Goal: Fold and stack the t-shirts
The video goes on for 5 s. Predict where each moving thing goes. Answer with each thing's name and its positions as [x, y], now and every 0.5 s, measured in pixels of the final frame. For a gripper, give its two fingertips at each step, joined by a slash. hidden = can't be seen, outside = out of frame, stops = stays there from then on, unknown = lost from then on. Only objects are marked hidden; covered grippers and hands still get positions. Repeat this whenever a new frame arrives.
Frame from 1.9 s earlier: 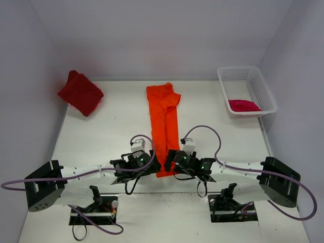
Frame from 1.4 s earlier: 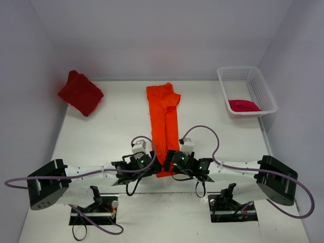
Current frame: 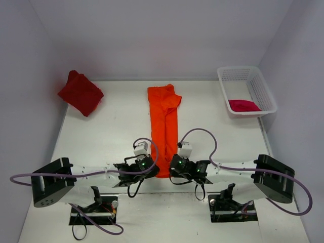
orange t-shirt: [164, 128] [164, 126] [163, 121] [163, 117] [163, 113] stops
robot's left gripper: [158, 168]/[159, 168] [159, 162]/[160, 162] [154, 150]/[155, 150] [152, 138]/[153, 137] [155, 131]/[156, 131] [154, 128]/[155, 128] [156, 123]/[157, 123] [155, 119]/[156, 119] stops
robot's right gripper: [169, 169]/[170, 169] [167, 165]/[168, 165] [165, 156]/[166, 156] [166, 140]/[167, 140] [167, 131]/[168, 131] [168, 128]/[169, 128] [170, 123]/[171, 123] [169, 120]/[170, 120] stops

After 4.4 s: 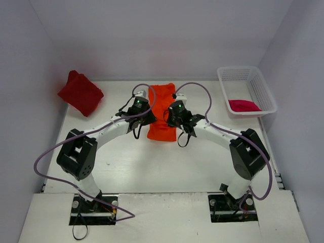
robot's left gripper: [155, 119]/[156, 119] [156, 118]/[157, 117] [156, 117]/[157, 117] [149, 119]/[160, 115] [147, 118]/[160, 113] [142, 115]/[155, 110] [141, 117]/[154, 112] [139, 117]/[153, 111] stops
robot's right gripper: [168, 121]/[169, 121] [169, 119]/[170, 119] [169, 118]/[171, 118] [166, 118]/[174, 118] [165, 115]/[174, 115] [164, 122]/[173, 121] [164, 133]/[172, 133] [160, 128]/[168, 128] [161, 125]/[169, 124] [162, 122]/[170, 122] [163, 122]/[171, 121]

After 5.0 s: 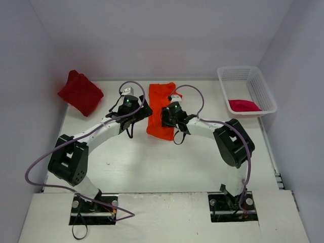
robot's left gripper: [138, 117]/[152, 111] [138, 118]/[152, 112] [137, 129]/[150, 123] [139, 130]/[152, 124] [142, 130]/[154, 124] [144, 131]/[156, 124] [145, 132]/[157, 125] [147, 131]/[157, 125] [150, 130]/[155, 127] stops
robot's right gripper: [163, 122]/[171, 121] [164, 117]/[172, 116] [169, 119]/[178, 119] [169, 134]/[178, 133] [169, 136]/[178, 135] [169, 136]/[177, 136] [167, 137]/[175, 136] [164, 136]/[172, 136] [166, 136]/[170, 136] [166, 137]/[167, 137] [166, 134]/[166, 134]

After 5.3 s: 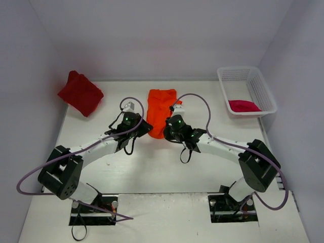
orange t-shirt: [162, 113] [164, 114] [167, 114] stops
robot's left gripper: [151, 127]/[152, 126] [150, 128]/[151, 127] [154, 121]/[155, 121] [156, 123]/[157, 123] [156, 125]/[157, 124] [156, 125]/[157, 124] [155, 125]/[157, 125] [153, 126]/[155, 125] stops
robot's right gripper: [164, 131]/[165, 131] [165, 130]/[166, 130] [167, 129]/[168, 129] [161, 132]/[177, 131] [162, 131]/[179, 129] [154, 147]/[168, 136] [161, 152]/[173, 139] [156, 152]/[167, 140] [157, 151]/[167, 139] [156, 148]/[166, 135] [159, 144]/[168, 132]

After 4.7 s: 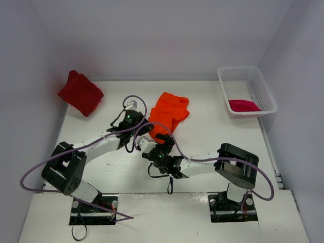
robot's left gripper: [152, 126]/[153, 126] [152, 126]/[153, 126] [152, 126]/[153, 126] [152, 127]/[153, 126] [151, 127]/[154, 126] [148, 129]/[157, 125] [148, 129]/[157, 124] [148, 130]/[157, 125] [147, 130]/[157, 125] [147, 130]/[156, 125] [145, 132]/[155, 127]
robot's right gripper: [157, 146]/[167, 134] [160, 141]/[168, 131] [162, 138]/[165, 135] [163, 137]/[164, 137] [162, 136]/[163, 136] [161, 137]/[162, 136] [162, 136]/[163, 135] [165, 136]/[166, 135] [168, 133]/[168, 132] [168, 130]/[169, 130] [169, 125]/[169, 124]

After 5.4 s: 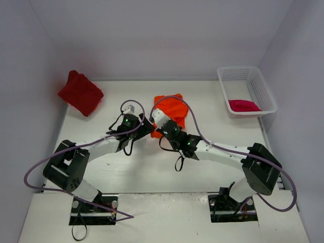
orange t-shirt: [169, 115] [170, 114] [170, 113] [170, 112] [170, 110] [169, 109] [169, 108] [168, 106] stops
robot's left gripper: [145, 133]/[154, 127] [143, 132]/[152, 127] [138, 129]/[148, 123] [137, 129]/[147, 123] [137, 129]/[147, 124] [137, 130]/[147, 124] [137, 131]/[146, 126] stops
robot's right gripper: [167, 122]/[168, 122] [171, 121]/[172, 120] [173, 119]/[174, 118] [173, 114]/[174, 114] [173, 110]/[174, 109] [174, 106]/[175, 106] [175, 104]/[175, 104] [175, 101]/[175, 100] [175, 100]/[176, 99] [175, 97]/[176, 97] [174, 97]/[175, 96]

